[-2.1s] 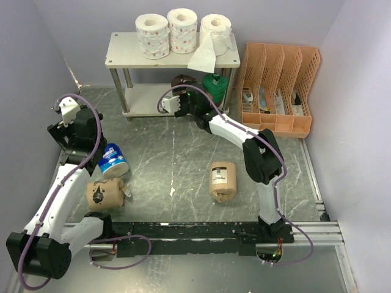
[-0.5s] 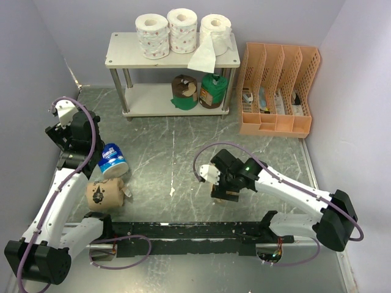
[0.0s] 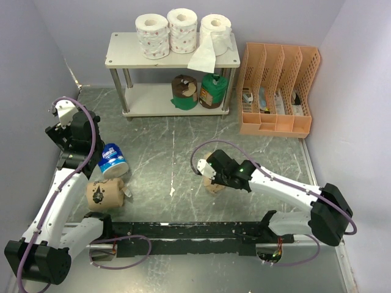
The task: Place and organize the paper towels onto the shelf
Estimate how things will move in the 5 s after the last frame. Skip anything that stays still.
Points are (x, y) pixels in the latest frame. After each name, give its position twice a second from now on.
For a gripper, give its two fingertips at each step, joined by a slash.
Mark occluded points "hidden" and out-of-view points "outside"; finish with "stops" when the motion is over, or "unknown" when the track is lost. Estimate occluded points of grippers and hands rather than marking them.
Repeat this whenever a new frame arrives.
brown paper-wrapped roll with white label: (216, 174) (161, 146) (157, 121) (159, 99) (160, 87) (162, 88) (163, 95) stops
robot's left gripper: (59, 135)/(79, 121) (60, 135)/(81, 122) (59, 135)/(80, 123) (61, 136)/(81, 123) (61, 136)/(82, 124) (63, 136)/(83, 125) (63, 136)/(83, 125) (65, 133)/(86, 120) (76, 121)/(99, 114) (122, 133)/(143, 139) (128, 149)/(146, 161)
robot's right gripper: (228, 177)/(228, 175) (177, 156)/(178, 154) (166, 141)/(167, 141) (161, 112)/(161, 113) (159, 97)/(159, 98) (162, 94)/(162, 95) (161, 89)/(164, 102) (134, 127)/(149, 123) (183, 179)/(187, 160) (223, 173)/(234, 155) (231, 171)/(243, 155)

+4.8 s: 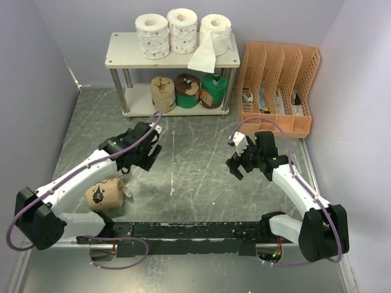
blue-wrapped white roll: hidden (112, 161) (112, 161) (112, 161) (111, 161) (123, 132) (135, 103) (123, 71) (117, 46) (122, 38) (121, 32)
robot's left gripper: (128, 151)/(146, 162) (121, 154)/(135, 169) (114, 156)/(126, 173) (112, 154)/(124, 168) (120, 158)/(121, 159) (136, 135)/(136, 136) (132, 99)/(133, 99) (106, 63)/(106, 62) (117, 52)/(117, 51) (113, 41)/(113, 40) (116, 45)/(113, 21)
robot's right gripper: (230, 171)/(243, 155) (231, 171)/(243, 155) (232, 172)/(244, 156) (234, 171)/(245, 157) (236, 174)/(244, 163) (237, 174)/(245, 163) (237, 173)/(246, 163) (237, 174)/(245, 164) (237, 174)/(245, 164) (239, 174)/(248, 165) (238, 176)/(250, 163)

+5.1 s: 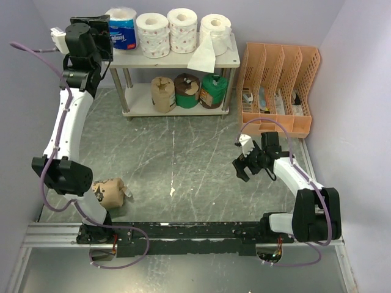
brown paper-wrapped roll with black print: (106, 194) (106, 194) (106, 194) (106, 194) (102, 195) (107, 191) (128, 177) (137, 165) (143, 154) stops
robot's left gripper: (113, 42)/(110, 17) (65, 69)/(78, 51) (39, 125)/(57, 104) (15, 145)/(26, 118) (17, 146)/(27, 121) (17, 145)/(27, 120) (18, 145)/(28, 120) (19, 145)/(29, 120) (22, 142)/(33, 117) stops
robot's right gripper: (237, 175)/(250, 162) (221, 151)/(232, 139) (155, 174)/(155, 158) (124, 194)/(121, 177) (114, 190)/(112, 181) (114, 192)/(114, 191) (128, 167)/(128, 166) (132, 163)/(134, 151) (144, 130)/(157, 118) (154, 137)/(167, 134) (150, 143)/(163, 140)

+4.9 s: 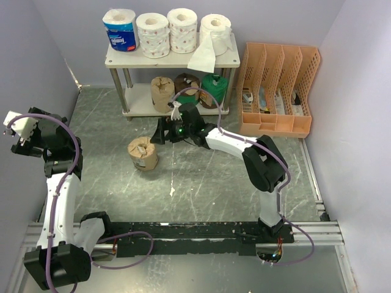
brown paper-wrapped roll with black print: (143, 154) (141, 154) (143, 145) (146, 134) (144, 126) (149, 135) (151, 157) (150, 158) (148, 159) (146, 162) (146, 150)
robot's right gripper: (151, 141)/(164, 139) (143, 151)/(153, 148) (147, 152)/(147, 152) (154, 142)/(155, 143) (148, 114)/(148, 114) (148, 123)/(149, 123) (155, 121)/(163, 123) (160, 136)/(168, 131) (153, 149)/(159, 143) (152, 151)/(153, 151) (145, 128)/(146, 127)

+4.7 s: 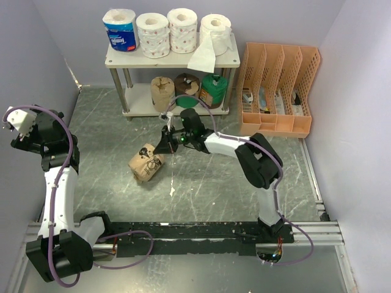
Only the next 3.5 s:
brown paper-wrapped roll with black print: (147, 162) (145, 138) (143, 114) (141, 101) (141, 94) stops
robot's right gripper: (154, 152)/(154, 152) (139, 117)/(139, 116) (138, 105)/(138, 104) (135, 90)/(136, 89) (135, 83)/(135, 83) (134, 99)/(134, 98) (136, 107)/(133, 93) (139, 115)/(136, 101)

